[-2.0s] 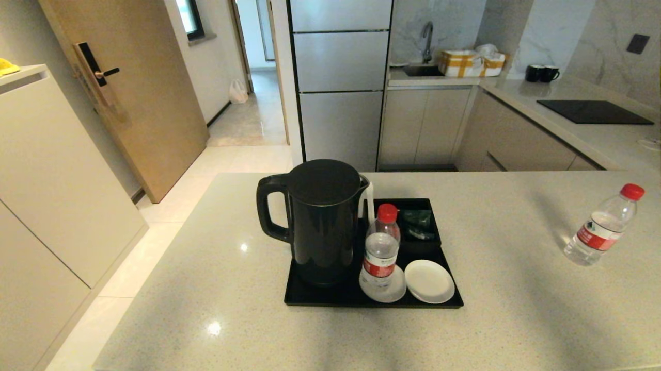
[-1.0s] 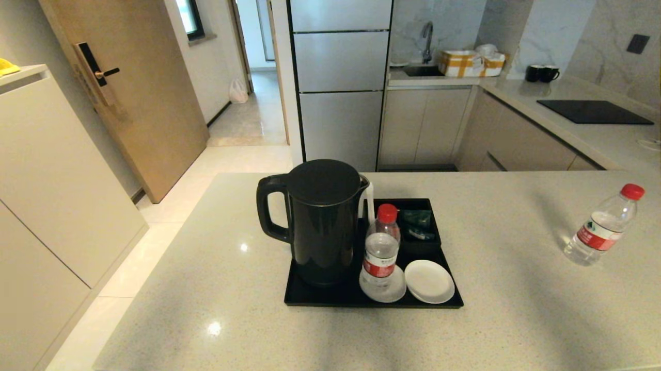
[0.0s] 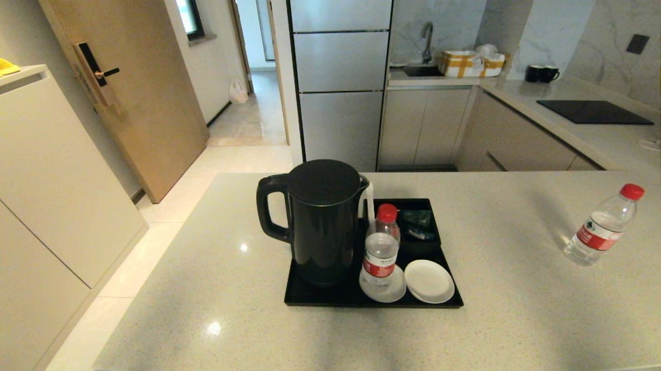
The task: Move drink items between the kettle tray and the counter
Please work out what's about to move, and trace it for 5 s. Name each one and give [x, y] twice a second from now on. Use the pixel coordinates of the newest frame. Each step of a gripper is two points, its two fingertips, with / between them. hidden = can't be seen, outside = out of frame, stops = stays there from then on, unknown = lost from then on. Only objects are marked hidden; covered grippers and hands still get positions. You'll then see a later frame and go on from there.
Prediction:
clear water bottle with red cap: [603, 226] [603, 226] [603, 226] [603, 226] [603, 226] [603, 226] [603, 226] [603, 226] [604, 226] [602, 209] [560, 206]
robot's right gripper: outside outside [627, 279]/[629, 280] [610, 258]/[637, 268] [584, 246]/[634, 263] [575, 241]/[631, 258] [571, 222]/[629, 237] [574, 215]/[626, 228] [583, 221]/[610, 228] [585, 204]/[614, 210] [524, 200]/[550, 202]

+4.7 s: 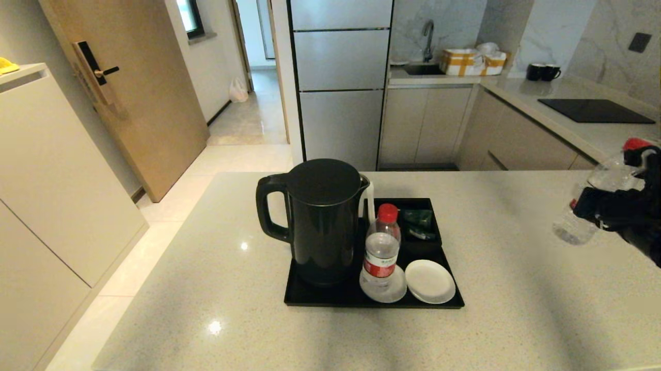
clear water bottle with red cap: [600, 193] [525, 217] [478, 229] [450, 235] [439, 239] [439, 244] [437, 250] [434, 254] stops
robot's right gripper: [570, 190]/[599, 195] [491, 217]/[518, 215] [445, 229]/[471, 226] [420, 227]/[444, 226] [418, 237]/[442, 236] [424, 238]/[447, 237] [419, 247]/[442, 246] [416, 256]/[439, 254] [413, 258]/[446, 256] [409, 258]/[452, 255] [413, 255]/[460, 252]

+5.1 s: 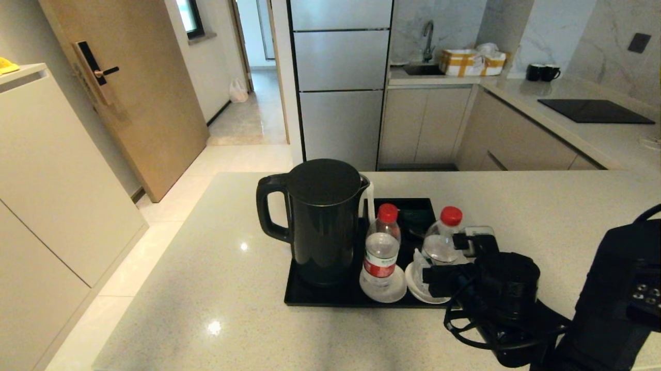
robot's right gripper: [415, 255]/[464, 251] [433, 247]/[488, 242] [457, 237]/[519, 232] [511, 218]/[589, 216] outside outside outside outside outside outside outside

